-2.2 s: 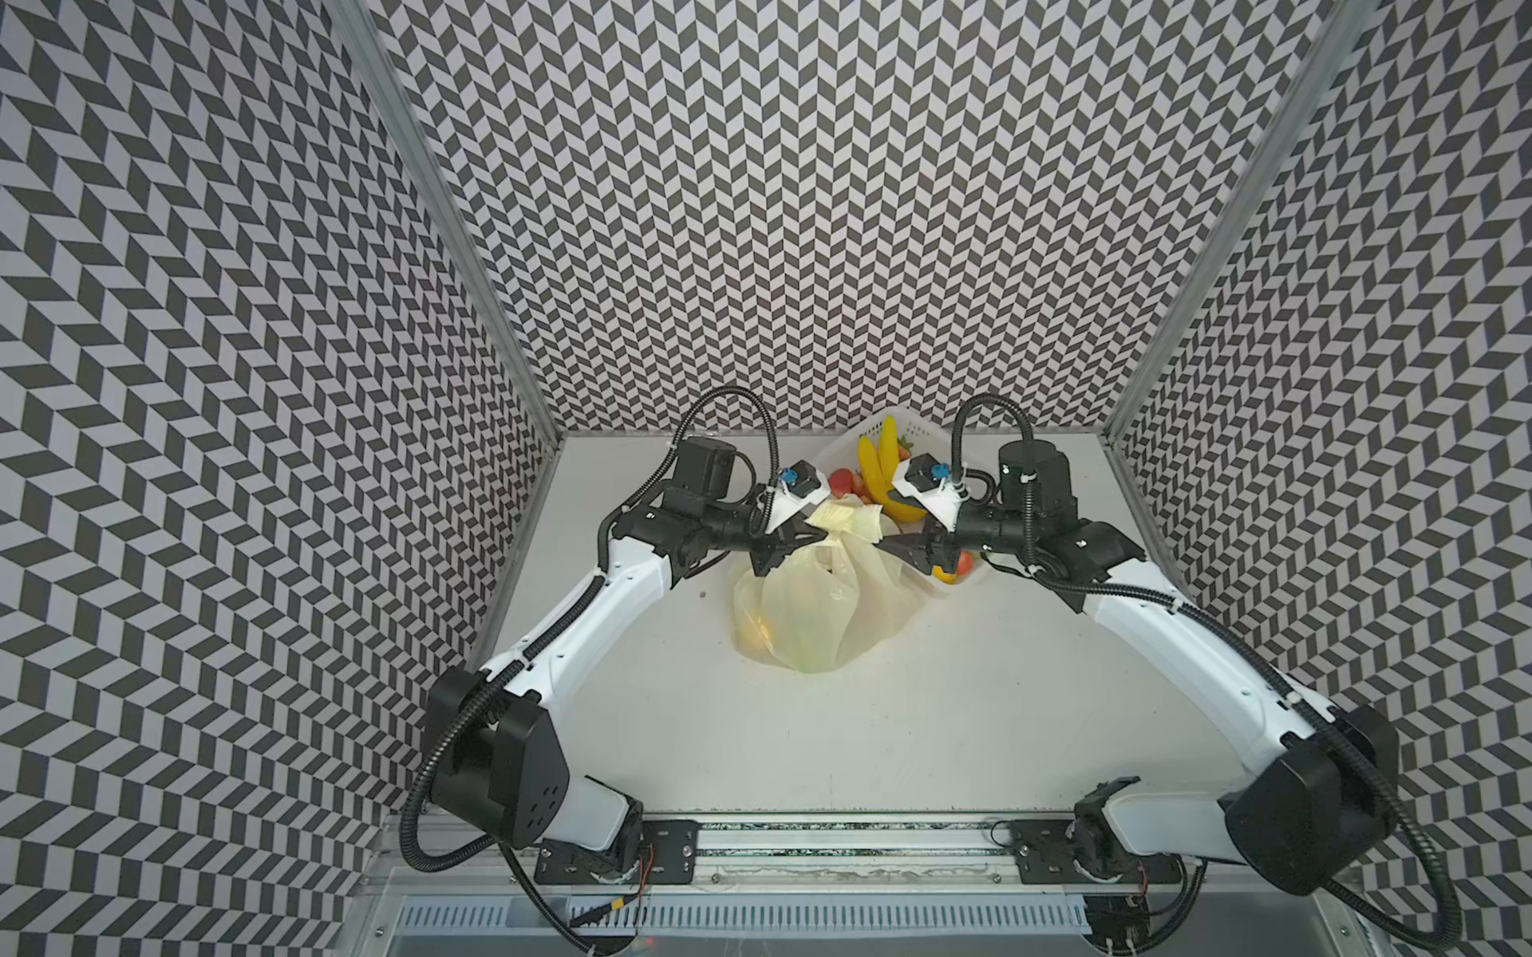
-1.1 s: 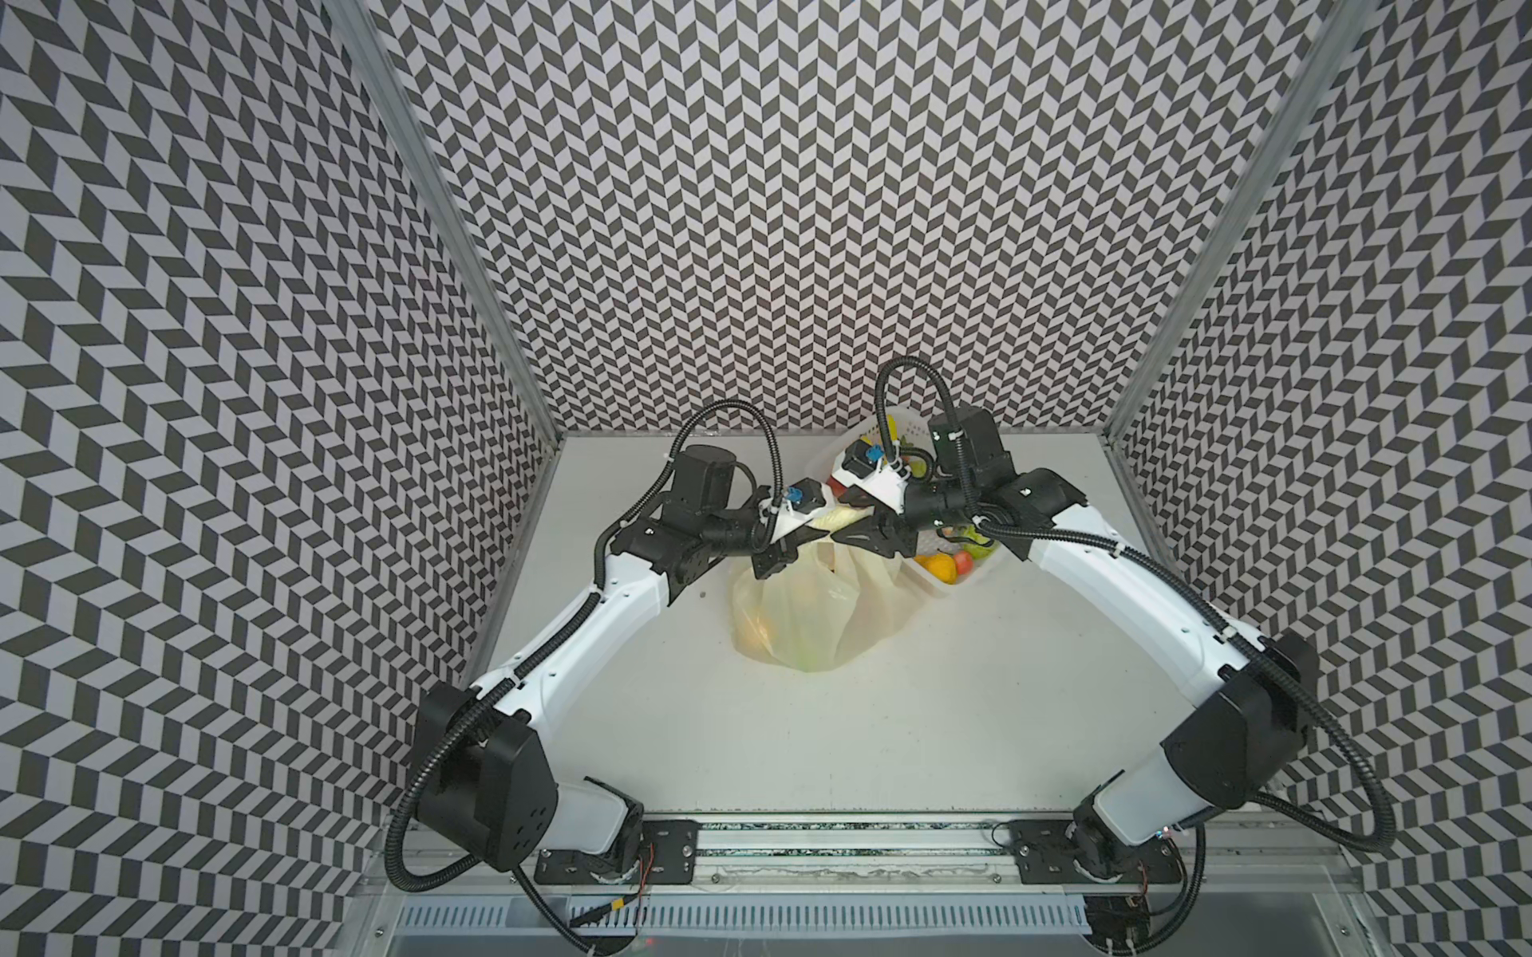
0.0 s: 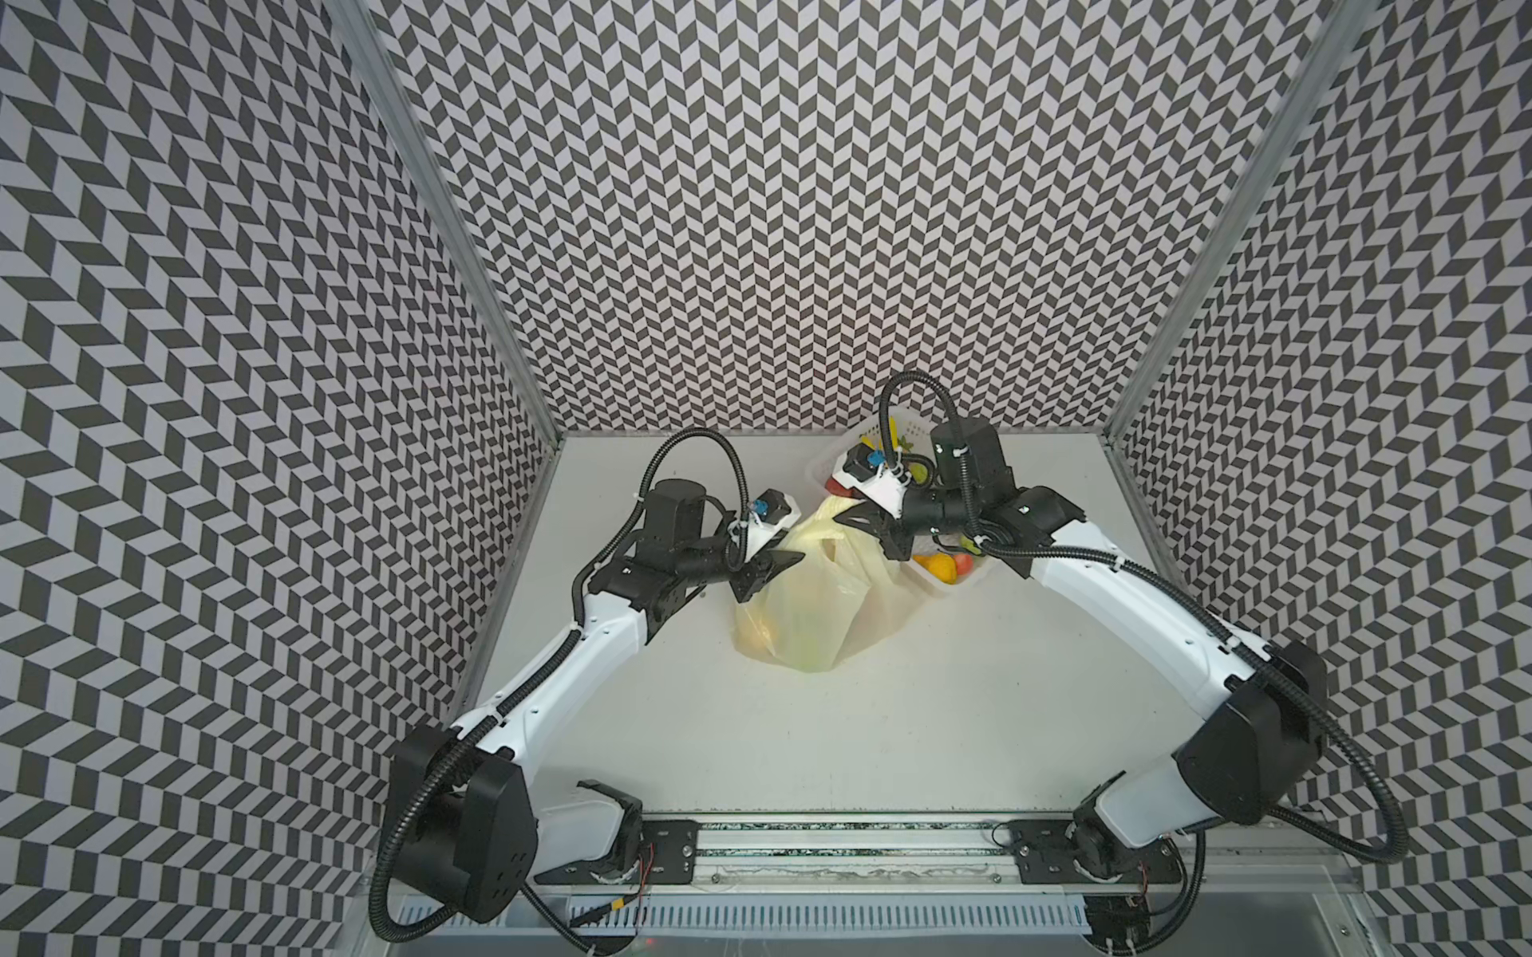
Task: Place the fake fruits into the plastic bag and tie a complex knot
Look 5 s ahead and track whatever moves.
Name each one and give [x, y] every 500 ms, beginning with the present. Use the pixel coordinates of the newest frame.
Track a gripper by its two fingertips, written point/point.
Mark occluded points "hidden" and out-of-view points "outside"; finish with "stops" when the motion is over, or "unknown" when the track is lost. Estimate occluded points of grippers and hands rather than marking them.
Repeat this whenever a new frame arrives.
robot's left gripper: [795, 539]/[803, 556] [798, 544]/[799, 545] [799, 547]/[799, 548] [803, 547]/[803, 548] [814, 555]/[814, 555] [815, 559]/[816, 560] [813, 548]/[817, 555] [777, 531]/[799, 558] [737, 517]/[754, 530] [771, 530]/[785, 546] [785, 533]/[797, 552]
robot's right gripper: [832, 517]/[833, 516] [843, 515]/[843, 513] [843, 515]/[845, 514] [829, 505]/[830, 504] [808, 518]/[809, 516] [801, 526]/[802, 525] [807, 533]/[808, 531] [807, 536]/[808, 535] stops

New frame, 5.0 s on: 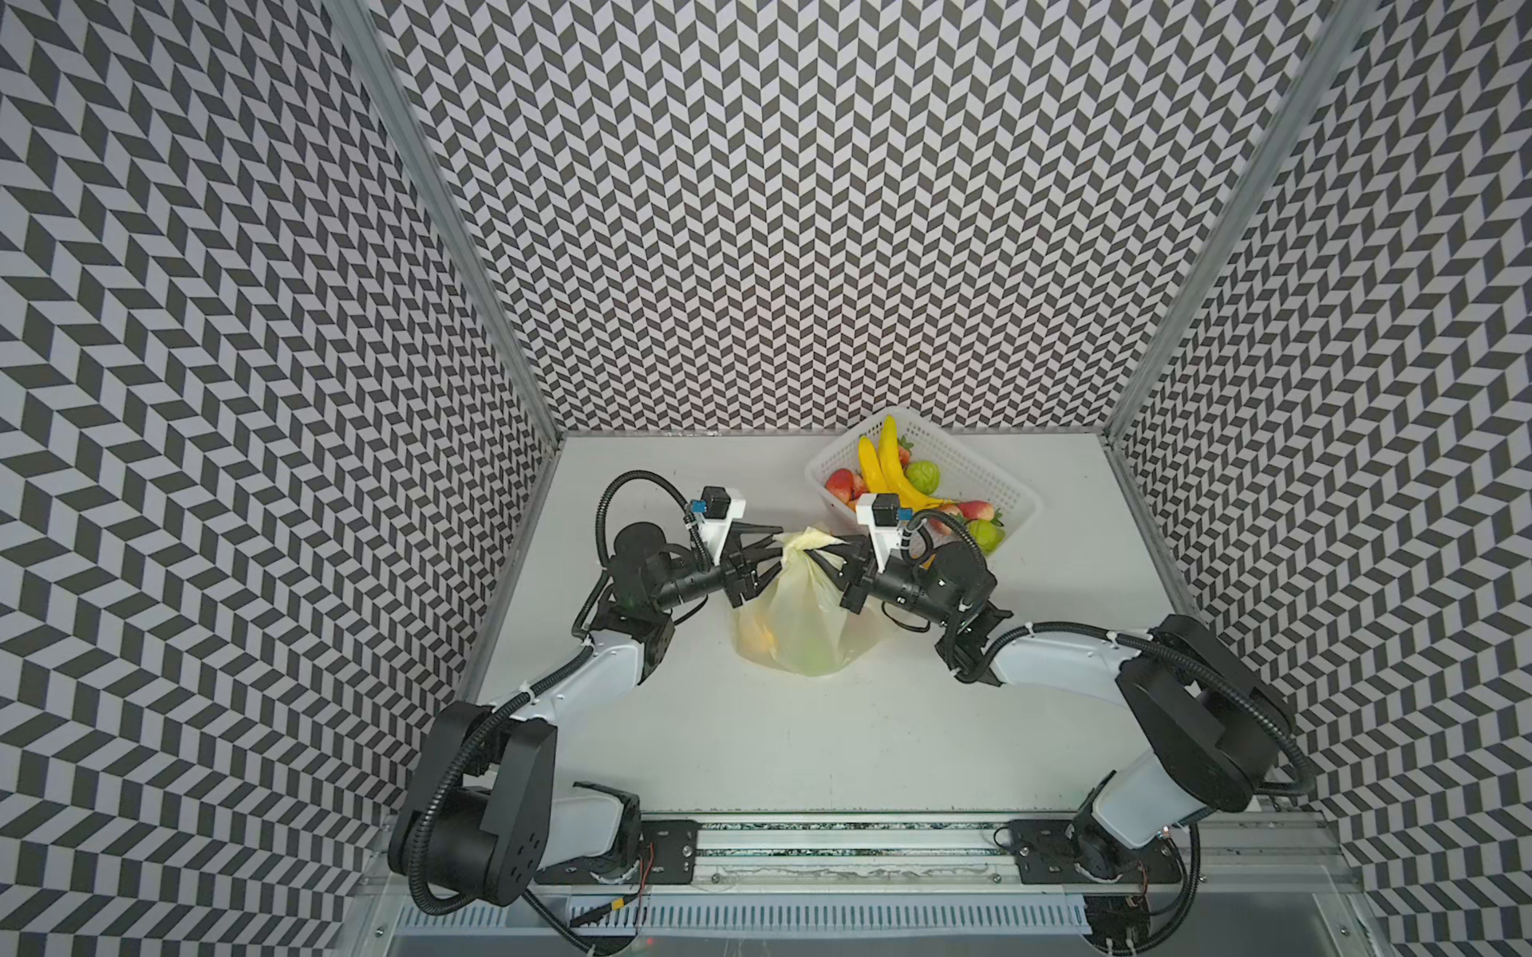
robot's left gripper: [785, 533]/[797, 552] [797, 541]/[802, 550] [793, 540]/[797, 545] [784, 549]/[799, 572] [812, 570]/[823, 585] [814, 562]/[828, 580] [760, 550]/[786, 574] [761, 540]/[773, 535] [790, 555]/[797, 548] [797, 552]/[798, 550] [802, 552]/[802, 551]

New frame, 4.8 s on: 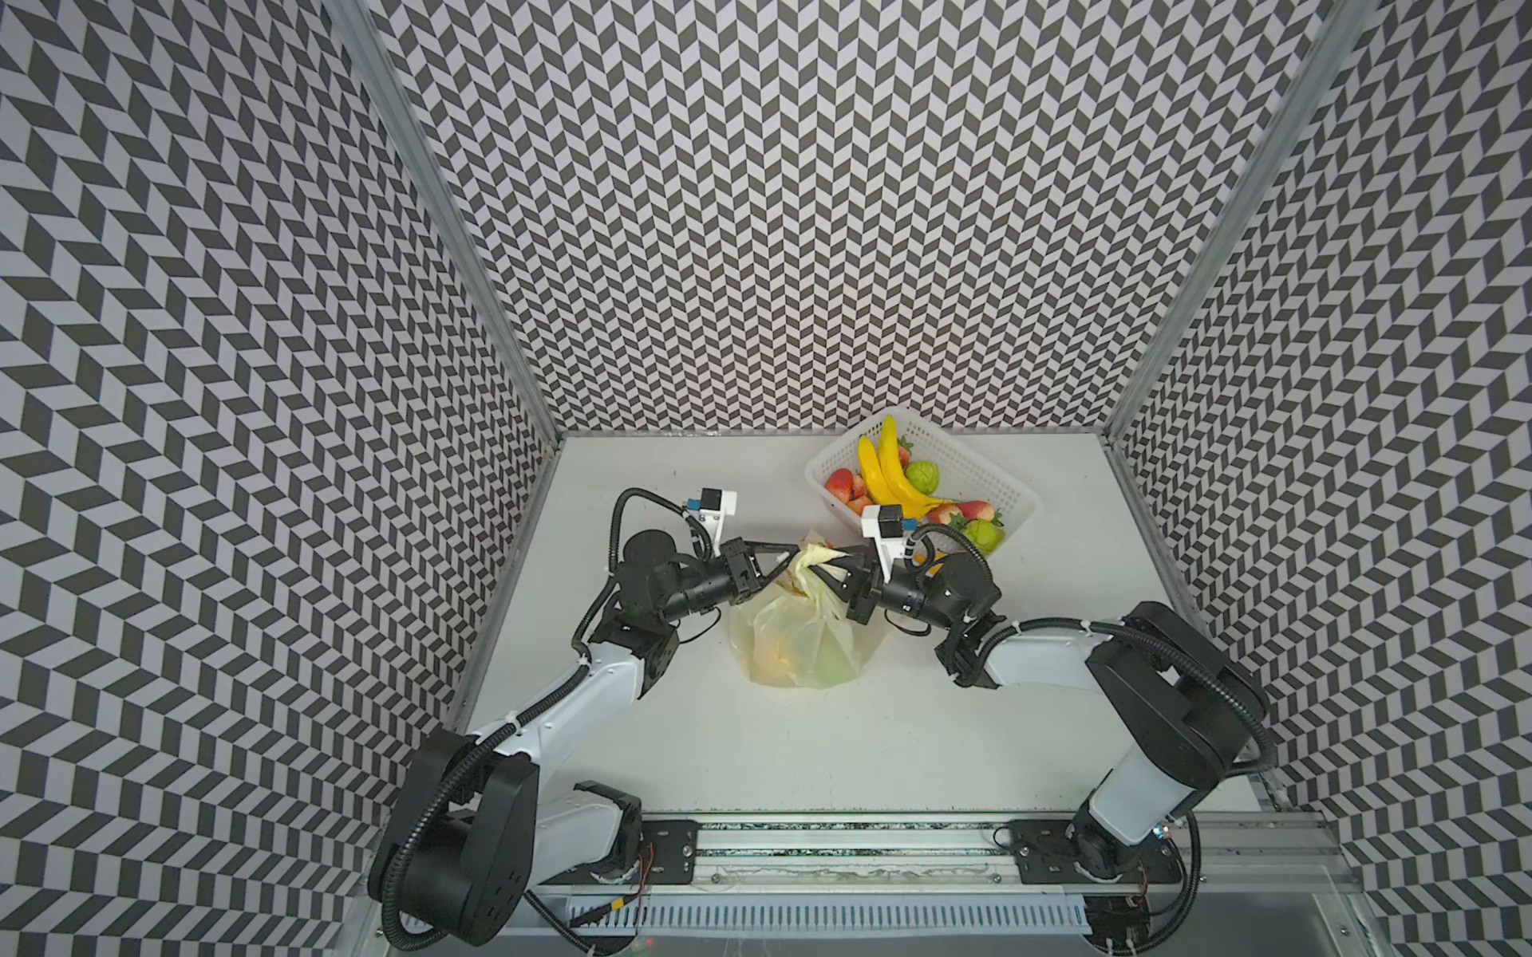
robot's left gripper: [800, 552]/[800, 551] [803, 553]/[804, 553] [803, 554]/[804, 553] [803, 554]/[804, 554] [803, 551]/[803, 551] [783, 540]/[783, 540] [774, 540]/[774, 540] [745, 544]/[746, 543] [695, 551]/[696, 550] [704, 555]/[704, 554] [710, 554]/[711, 554]
robot's right gripper: [803, 557]/[804, 556] [836, 565]/[849, 533] [867, 579]/[876, 551] [851, 567]/[860, 544] [847, 560]/[848, 556] [862, 554]/[863, 553] [874, 554]/[875, 553] [896, 567]/[897, 566] [934, 573]/[935, 573] [904, 577]/[929, 563] [866, 572]/[881, 569]

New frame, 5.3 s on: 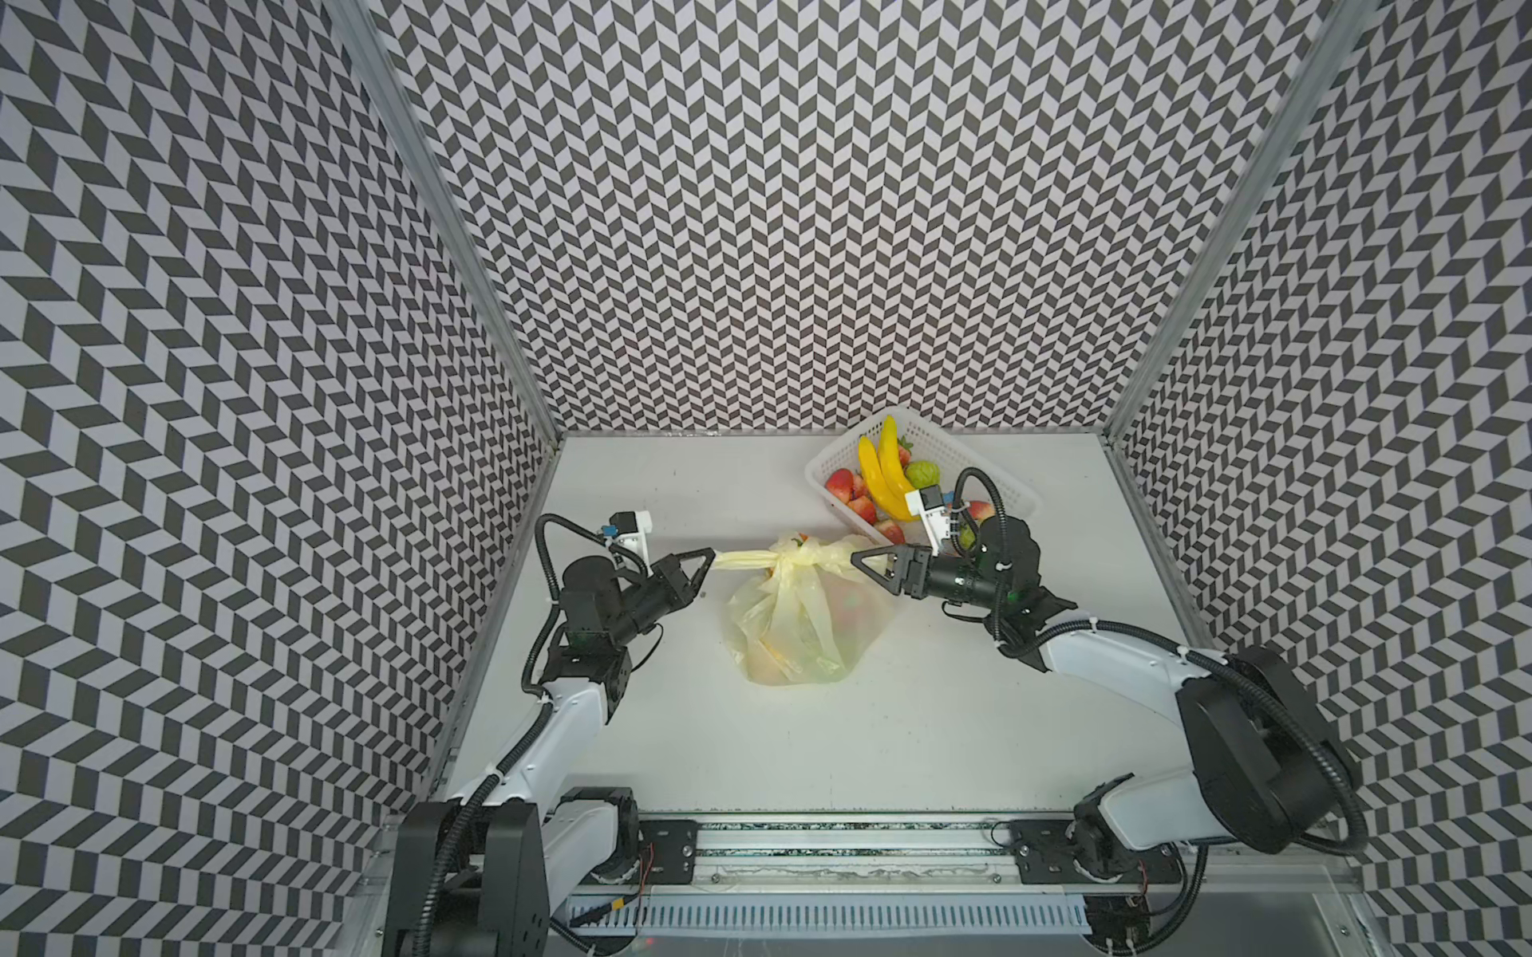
robot's left gripper: [714, 553]/[714, 553] [712, 554]/[712, 554] [710, 571]/[710, 571] [707, 579]/[707, 579] [697, 572]/[709, 567] [646, 541]/[675, 530] [579, 522]/[639, 506] [552, 568]/[613, 540] stops
robot's right gripper: [852, 557]/[862, 557] [864, 556]/[865, 556] [889, 574]/[890, 573] [899, 583]/[900, 582] [899, 578]/[899, 578] [921, 550]/[944, 546] [997, 513]/[1049, 514] [1042, 561]/[1103, 579] [1040, 578]/[1102, 596] [1036, 572]/[1099, 583] [1016, 583]/[1078, 587]

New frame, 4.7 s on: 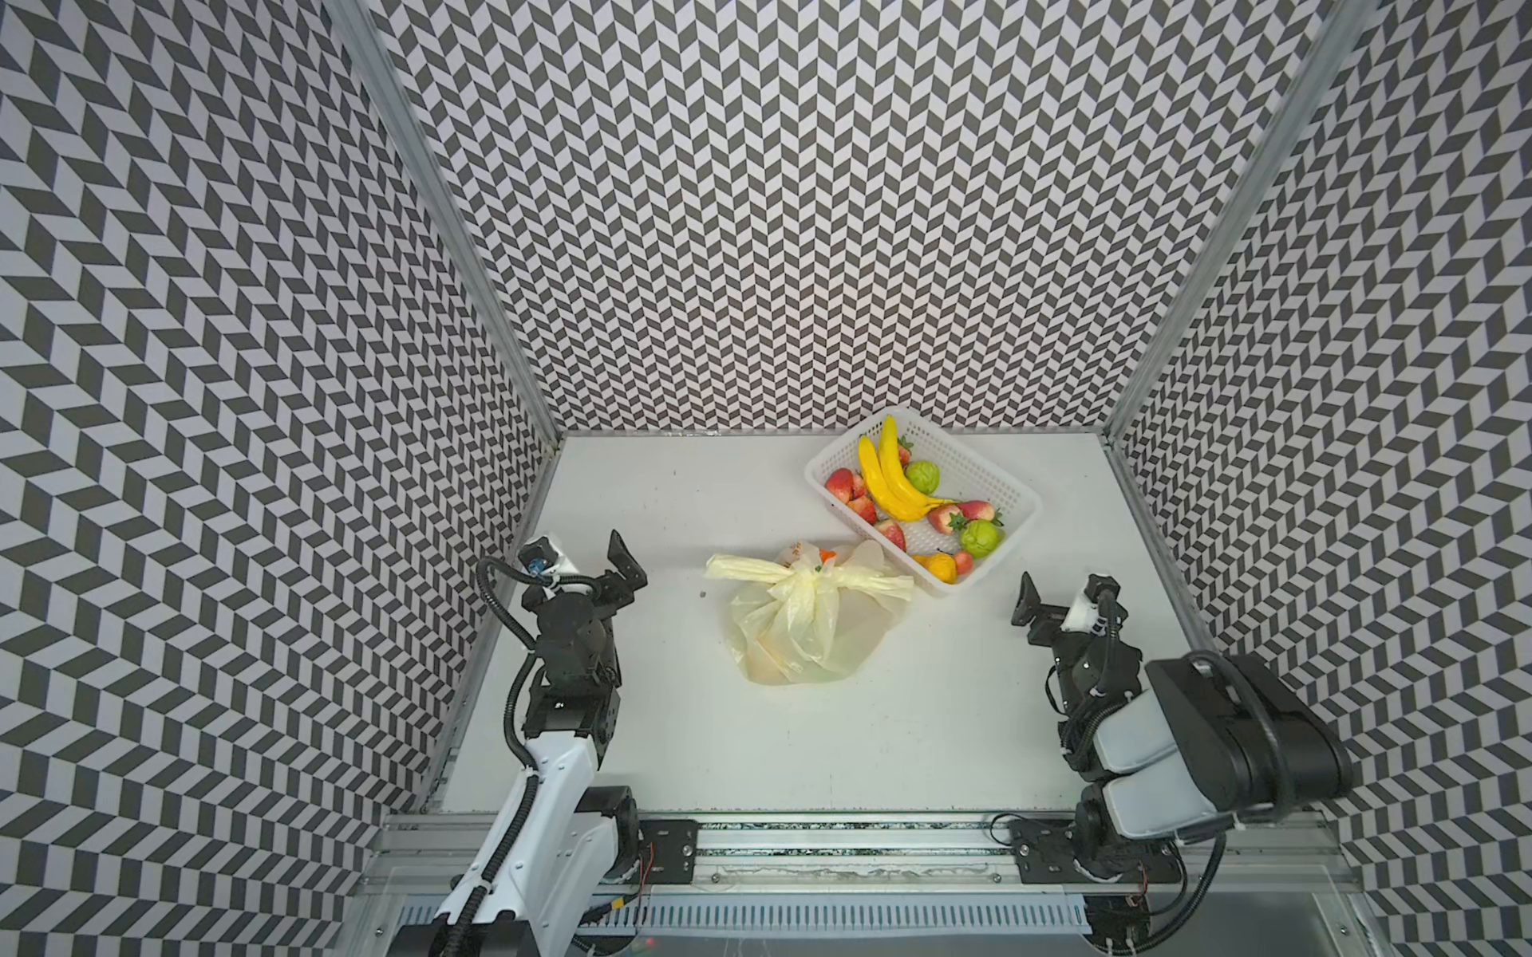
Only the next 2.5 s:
robot's left gripper: [553, 562]/[614, 534] [554, 568]/[614, 539] [562, 571]/[624, 548] [586, 569]/[649, 560] [618, 552]/[678, 553] [618, 542]/[678, 543]
robot's right gripper: [1026, 575]/[1088, 583] [1015, 568]/[1077, 571] [1014, 536]/[1075, 540] stops

